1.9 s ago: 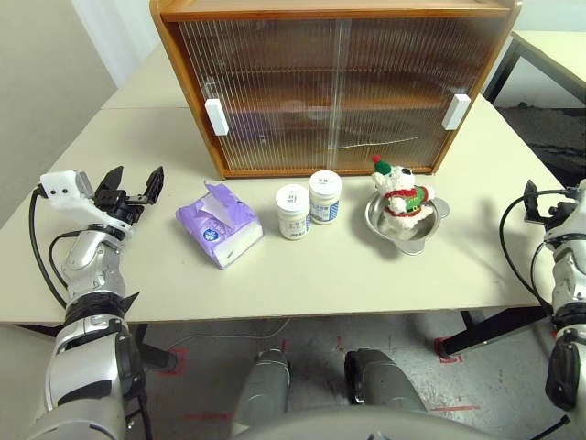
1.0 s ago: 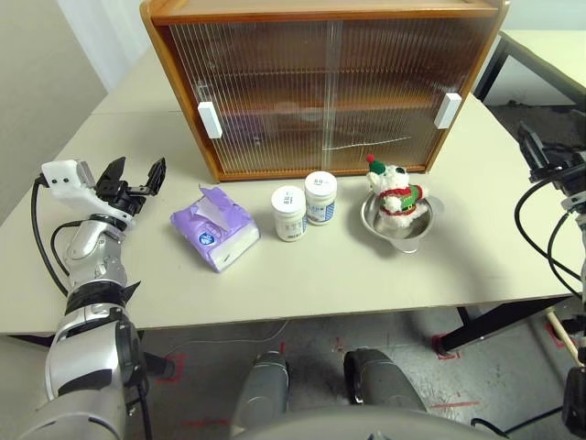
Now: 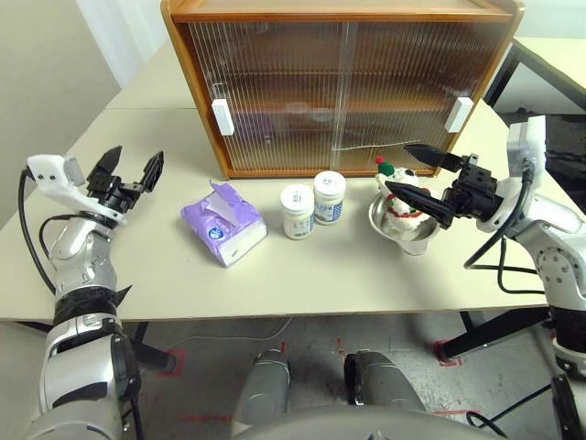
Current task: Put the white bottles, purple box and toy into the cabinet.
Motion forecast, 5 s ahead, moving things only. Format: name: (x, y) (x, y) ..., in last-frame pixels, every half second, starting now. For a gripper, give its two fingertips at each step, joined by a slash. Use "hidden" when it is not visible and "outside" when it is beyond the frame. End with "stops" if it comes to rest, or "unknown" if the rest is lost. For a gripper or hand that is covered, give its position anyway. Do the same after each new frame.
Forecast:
ribbed glass sliding door: (279, 96) (282, 96) (285, 95) (301, 95) (324, 95) (347, 95) (363, 95) (375, 95) (388, 94) (388, 94) (393, 95)
left gripper: (121, 146)/(162, 151) (161, 132)/(185, 136) (201, 118)/(209, 120) (225, 112)/(229, 115) (251, 109)/(255, 112) (278, 105)/(281, 109) (295, 106)/(298, 109) (307, 106)/(311, 110) (320, 107)/(323, 111) (298, 101)/(301, 104) (249, 107)/(251, 113)
right gripper: (385, 182)/(404, 147) (382, 183)/(402, 148) (379, 184)/(400, 149) (383, 182)/(405, 148) (387, 181)/(409, 148) (390, 181)/(414, 148) (392, 180)/(417, 148) (395, 178)/(420, 146) (397, 176)/(423, 144) (397, 172)/(422, 140) (389, 170)/(414, 138)

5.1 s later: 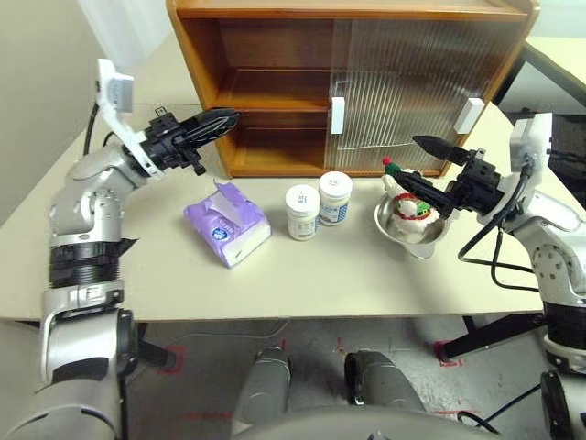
ribbed glass sliding door: (396, 95) (398, 93) (394, 92) (391, 91) (386, 91) stops
purple tissue pack: (228, 225) (228, 225) (225, 227) (222, 227) (219, 228) (218, 228) (217, 228) (217, 229) (218, 230) (222, 208) (232, 159)
white bottle: (302, 213) (302, 213) (299, 214) (296, 214) (294, 214) stops
left gripper: (237, 111)/(239, 116) (213, 147)/(223, 178) (203, 178)/(208, 219) (211, 201)/(206, 244) (214, 211)/(205, 254) (220, 214)/(209, 257) (211, 208)/(199, 252) (210, 221)/(200, 255) (208, 236)/(203, 254) (217, 219)/(214, 232) (234, 174)/(232, 185)

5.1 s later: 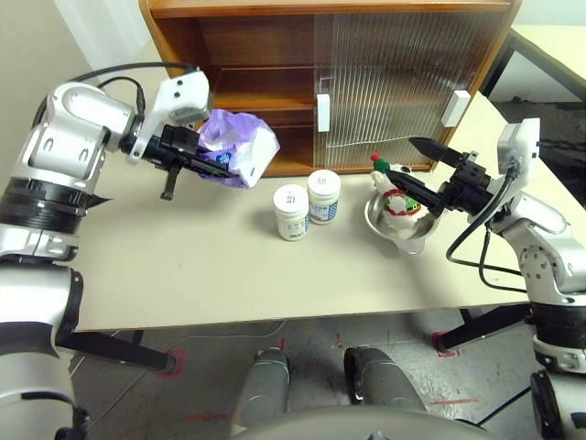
purple tissue pack: (234, 149) (249, 122) (246, 110) (256, 103) (261, 95) (256, 87) (251, 79) (253, 73) (255, 72) stops
left gripper: (238, 165)/(235, 176) (266, 134)/(264, 145) (274, 116)/(272, 127) (279, 115)/(278, 126) (284, 108)/(283, 120) (282, 101)/(281, 113) (280, 94)/(278, 106) (282, 67)/(279, 102) (280, 39)/(286, 84) (266, 36)/(287, 83) (260, 68)/(275, 90)

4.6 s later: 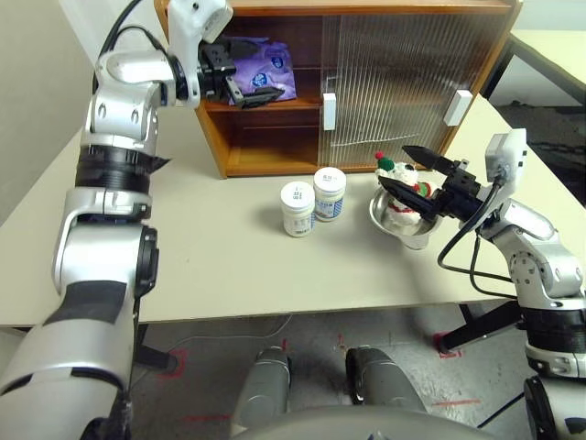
purple tissue pack: (258, 71) (258, 73) (259, 73) (259, 70) (256, 67) (255, 65) (256, 65) (255, 64) (253, 62) stops
left gripper: (260, 48)/(285, 91) (260, 73)/(273, 90) (260, 90)/(265, 92) (259, 93)/(264, 94) (257, 87)/(261, 88) (264, 70)/(269, 72) (258, 85)/(273, 99) (250, 143)/(267, 170) (259, 188)/(271, 222) (279, 197)/(289, 230) (288, 200)/(298, 233)
right gripper: (378, 177)/(402, 147) (378, 178)/(401, 148) (378, 179)/(401, 149) (379, 180)/(402, 150) (380, 181)/(404, 151) (379, 181)/(404, 151) (379, 180)/(403, 151) (379, 181)/(402, 151) (381, 182)/(404, 152) (383, 185)/(406, 153) (385, 188)/(406, 155)

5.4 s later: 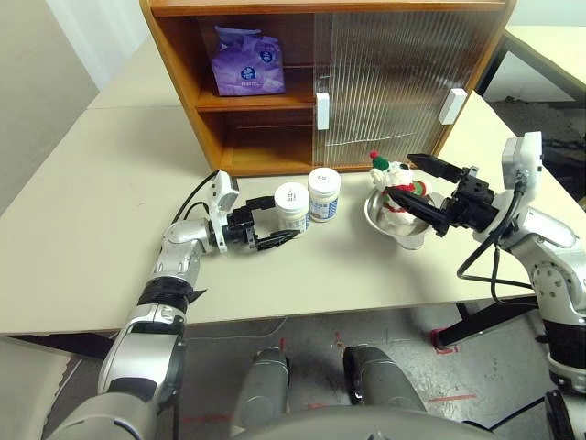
white bottle: (292, 210) (292, 210) (279, 186) (259, 144) (255, 146) (255, 137) stops
left gripper: (290, 199)/(300, 231) (292, 203)/(301, 230) (277, 182)/(291, 200) (251, 144)/(275, 154) (242, 149)/(270, 153) (242, 143)/(269, 146) (243, 140)/(270, 143) (237, 144)/(274, 147) (236, 147)/(274, 151) (233, 148)/(264, 151) (231, 148)/(248, 150)

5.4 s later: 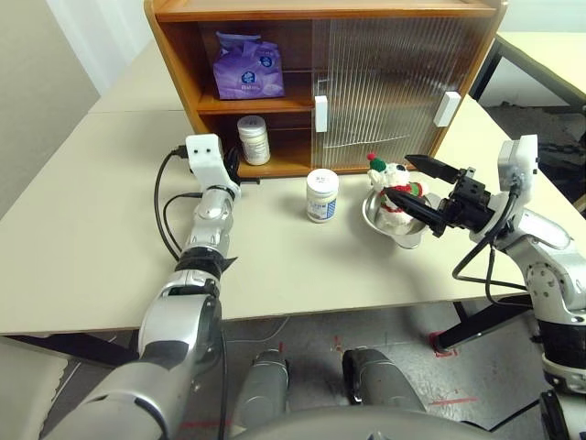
ribbed glass sliding door: (378, 92) (377, 92) (377, 92) (373, 92) (370, 92) (364, 91) stops
purple tissue pack: (248, 67) (247, 67) (246, 68) (241, 69) (236, 69) stops
white bottle: (254, 140) (253, 140) (252, 140) (249, 141) (256, 139) (270, 137) (271, 137) stops
left gripper: (230, 148)/(235, 149) (223, 146)/(228, 147) (223, 145)/(229, 146) (231, 144)/(236, 145) (238, 140)/(244, 141) (251, 140)/(256, 141) (249, 141)/(255, 142) (247, 144)/(256, 149) (262, 160)/(274, 173) (280, 182)/(291, 206) (290, 196)/(302, 225)
right gripper: (384, 189)/(405, 157) (382, 187)/(404, 155) (383, 188)/(405, 156) (387, 190)/(410, 157) (391, 190)/(416, 158) (393, 189)/(419, 157) (395, 187)/(421, 157) (393, 185)/(418, 153) stops

